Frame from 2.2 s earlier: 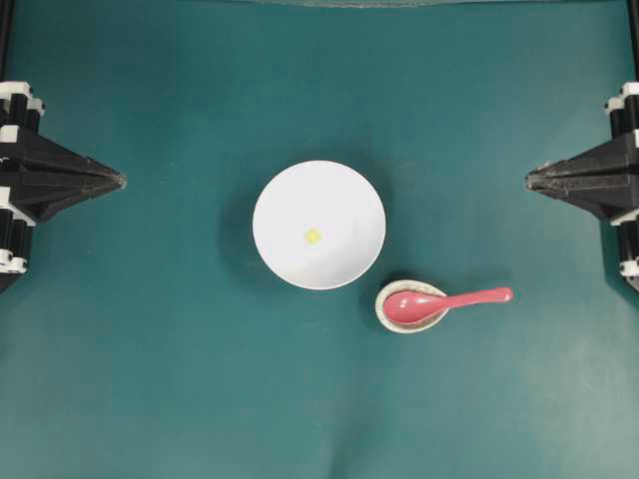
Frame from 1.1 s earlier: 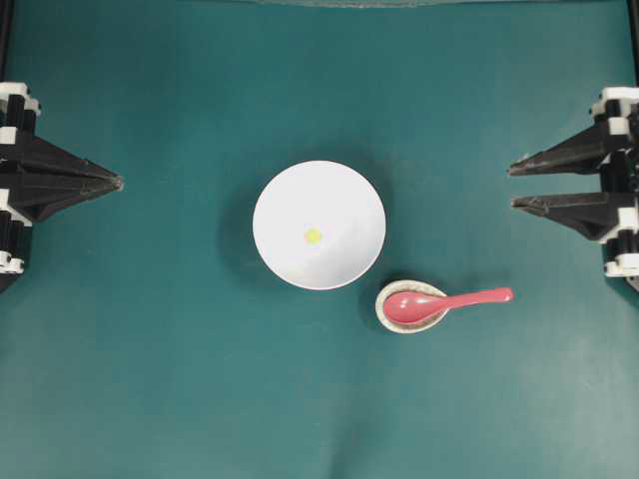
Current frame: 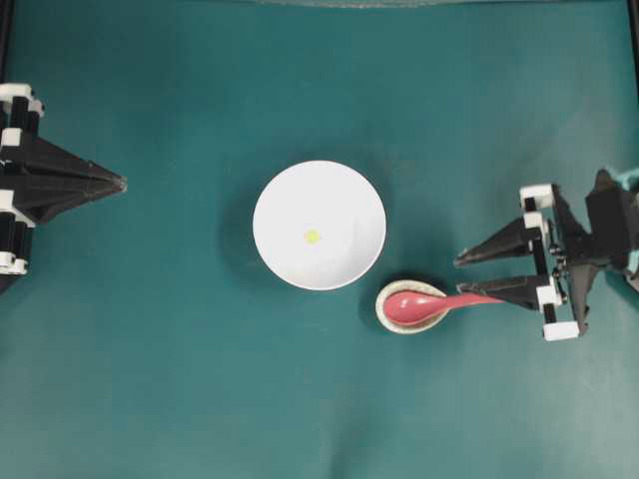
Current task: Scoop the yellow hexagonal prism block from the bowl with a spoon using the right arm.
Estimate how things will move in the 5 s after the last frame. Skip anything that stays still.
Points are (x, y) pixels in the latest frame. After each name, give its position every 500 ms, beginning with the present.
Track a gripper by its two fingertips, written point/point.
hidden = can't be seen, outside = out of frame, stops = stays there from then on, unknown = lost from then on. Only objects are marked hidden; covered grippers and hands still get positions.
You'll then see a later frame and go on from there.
red spoon: (441, 303) (441, 303) (441, 303) (441, 303) (441, 303) (441, 303) (441, 302) (435, 301) (415, 271) (392, 234) (373, 217)
robot's left gripper: (114, 180)/(113, 190) (114, 180)/(113, 190) (114, 181)/(114, 190) (114, 181)/(113, 190) (114, 180)/(113, 190) (114, 181)/(114, 190) (114, 180)/(113, 190) (111, 180)/(110, 189) (102, 177)/(101, 186) stops
robot's right gripper: (471, 300)/(463, 247) (465, 319)/(458, 269) (466, 324)/(459, 276) (466, 323)/(461, 275) (467, 322)/(462, 275) (466, 322)/(462, 275) (464, 315)/(461, 283) (466, 319)/(461, 285) (438, 287)/(438, 252) (419, 248)/(424, 216) (395, 230)/(402, 198)

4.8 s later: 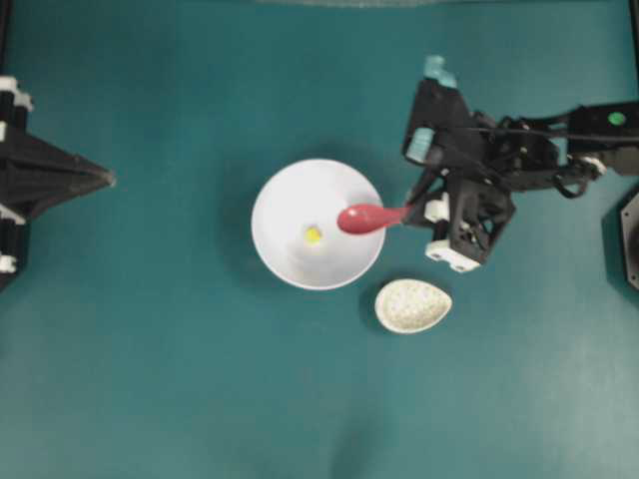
red spoon: (379, 217) (364, 217) (362, 222) (352, 226) (334, 230) (317, 225) (309, 223) (308, 217) (307, 212) (319, 179) (336, 159)
yellow hexagonal block: (313, 236) (313, 236) (313, 236) (309, 236) (293, 236) (274, 230) (269, 226) (270, 221) (271, 216) (283, 180) (305, 158)
robot's right gripper: (406, 233)/(413, 201) (386, 229)/(392, 197) (385, 234)/(391, 202) (378, 237)/(384, 206) (353, 241)/(358, 210) (331, 235)/(336, 203) (324, 233)/(329, 200) (320, 231)/(325, 198) (324, 222)/(329, 189) (339, 197)/(345, 161) (374, 177)/(379, 138)

